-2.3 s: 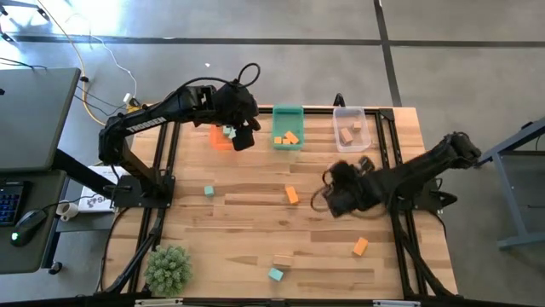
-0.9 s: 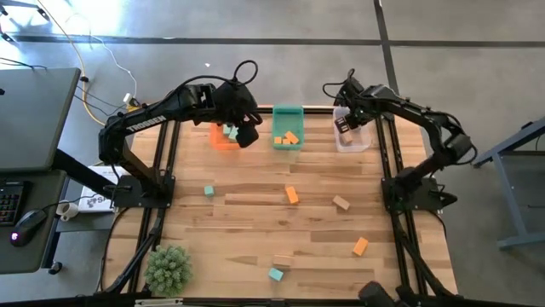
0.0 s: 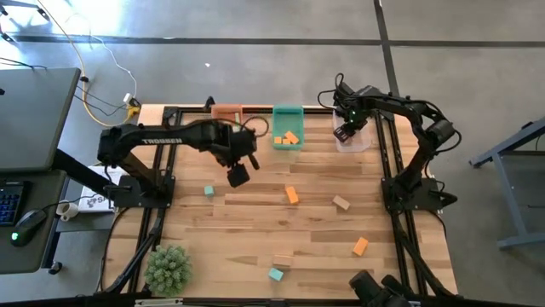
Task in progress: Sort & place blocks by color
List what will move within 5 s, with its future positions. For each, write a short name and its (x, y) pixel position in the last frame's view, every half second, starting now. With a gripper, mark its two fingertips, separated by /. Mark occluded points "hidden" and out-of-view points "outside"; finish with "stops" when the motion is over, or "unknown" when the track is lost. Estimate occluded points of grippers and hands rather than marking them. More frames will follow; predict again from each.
robot's left gripper: (235, 160)/(240, 171) (222, 175)/(226, 186) (211, 180)/(214, 192) (207, 182)/(209, 193) (207, 182)/(209, 192) (210, 186)/(212, 196) (210, 188)/(210, 193) (232, 166)/(233, 170) (237, 125)/(240, 129) (231, 125)/(235, 129) (229, 124)/(234, 130)
robot's right gripper: (349, 135)/(353, 131) (348, 134)/(356, 126) (347, 127)/(356, 119) (346, 128)/(355, 121) (345, 127)/(355, 120) (343, 120)/(353, 114) (342, 98)/(352, 92) (331, 101)/(341, 94) (317, 120)/(327, 112) (316, 139)/(325, 131) (333, 175)/(344, 166)

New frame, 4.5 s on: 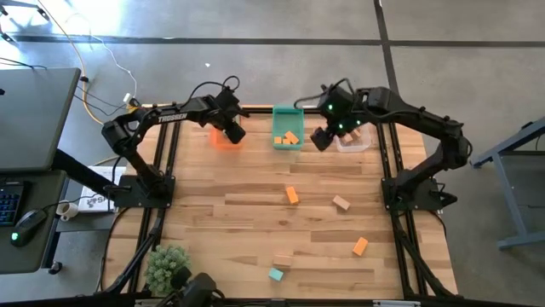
orange block: (360, 246) (360, 246) (360, 246) (360, 246) hidden (360, 246) (360, 246) hidden hidden hidden (292, 159)
robot's left gripper: (231, 125)/(235, 129) (229, 124)/(234, 130) (226, 118)/(234, 127) (231, 127)/(239, 135) (240, 157)/(246, 167) (239, 187)/(245, 199) (238, 195)/(244, 207) (239, 186)/(246, 197) (241, 167)/(247, 179) (239, 148)/(244, 160) (240, 137)/(244, 148)
robot's right gripper: (316, 139)/(325, 131) (333, 175)/(344, 166) (338, 197)/(347, 185) (363, 228)/(365, 212) (368, 249)/(361, 234) (367, 254)/(357, 241) (366, 250)/(356, 238) (365, 249)/(362, 244) (350, 243)/(349, 237) (321, 212)/(321, 207) (295, 164)/(297, 160)

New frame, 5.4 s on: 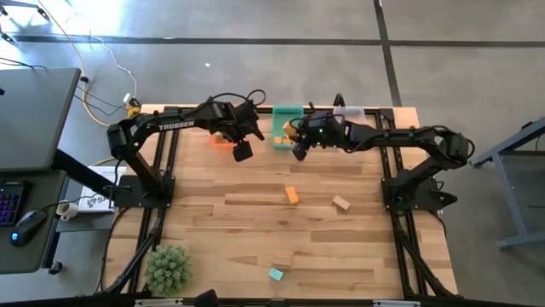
orange block: (290, 130) (286, 117) (284, 125) (284, 125) (282, 122) stops
robot's left gripper: (242, 135)/(246, 146) (241, 134)/(245, 145) (241, 134)/(245, 145) (241, 134)/(245, 145) (244, 141)/(248, 152) (253, 168)/(254, 181) (267, 202)/(267, 216) (271, 226)/(270, 241) (278, 242)/(277, 257) (282, 251)/(280, 266) (279, 255)/(278, 270)
robot's right gripper: (290, 137)/(293, 134) (287, 124)/(290, 121) (287, 133)/(290, 129) (286, 138)/(291, 132) (286, 137)/(293, 130) (292, 125)/(301, 119) (300, 121)/(308, 114) (299, 135)/(306, 127) (301, 144)/(309, 135) stops

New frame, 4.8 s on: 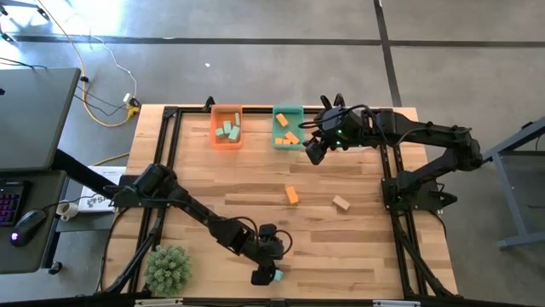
plain wooden block: (283, 261) (283, 261) (283, 261) (285, 243) (292, 199) (299, 153) (302, 138) (304, 129) (306, 124) (313, 122) (330, 118)
robot's left gripper: (280, 254)/(278, 269) (280, 252)/(279, 266) (280, 258)/(279, 264) (283, 243)/(282, 249) (293, 198)/(293, 204) (298, 149)/(298, 155) (302, 133)/(303, 140) (305, 122)/(306, 129) (306, 119)/(307, 126) (305, 116)/(307, 127) (295, 109)/(299, 122)
robot's right gripper: (304, 143)/(312, 135) (304, 143)/(312, 135) (304, 143)/(313, 135) (305, 147)/(313, 138) (307, 144)/(314, 136) (310, 136)/(317, 131) (309, 123)/(317, 119) (307, 125)/(315, 121) (308, 124)/(313, 122) (311, 122)/(316, 121) (338, 118)/(344, 116)

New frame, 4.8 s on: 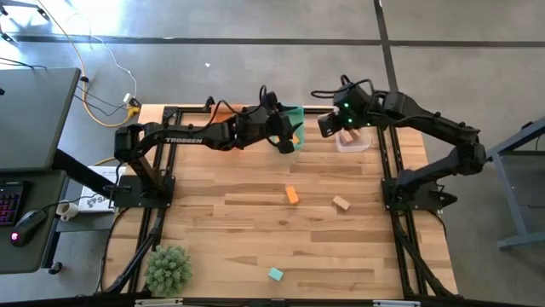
plain wooden block: (324, 119) (337, 115) hidden hidden (346, 121) (346, 121) hidden (346, 121) stops
robot's left gripper: (299, 108)/(303, 121) (290, 113)/(294, 125) (281, 118)/(286, 129) (264, 121)/(270, 132) (251, 122)/(257, 134) (250, 124)/(255, 135) (239, 138)/(244, 149) (237, 151)/(243, 161) (224, 150)/(231, 160) (222, 151)/(229, 161) (218, 151)/(225, 161)
robot's right gripper: (326, 122)/(331, 120) (342, 116)/(348, 113) (350, 118)/(355, 115) (347, 122)/(352, 117) (347, 126)/(355, 120) (322, 133)/(331, 129) (303, 150)/(311, 145) (288, 164)/(295, 158) (282, 176)/(289, 169) (281, 183)/(288, 175) (287, 191)/(294, 183)

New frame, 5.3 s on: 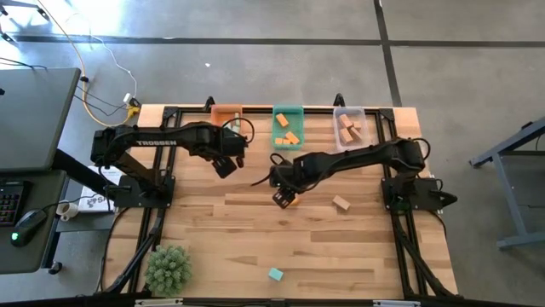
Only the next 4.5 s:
orange block: (292, 195) (292, 195) hidden hidden hidden hidden hidden hidden hidden (284, 131)
robot's left gripper: (212, 146)/(219, 156) (205, 137)/(212, 147) (204, 133)/(210, 143) (211, 137)/(216, 148) (213, 137)/(219, 148) (215, 138)/(220, 148) (226, 138)/(232, 148) (230, 137)/(236, 147) (235, 138)/(241, 148) (235, 139)/(241, 149)
robot's right gripper: (286, 194)/(294, 186) (286, 198)/(297, 191) (285, 201)/(295, 195) (287, 193)/(291, 190) (281, 163)/(285, 160) (285, 130)/(289, 127) (284, 122)/(288, 119) (287, 137)/(290, 134) (286, 137)/(294, 131) (293, 118)/(301, 110)

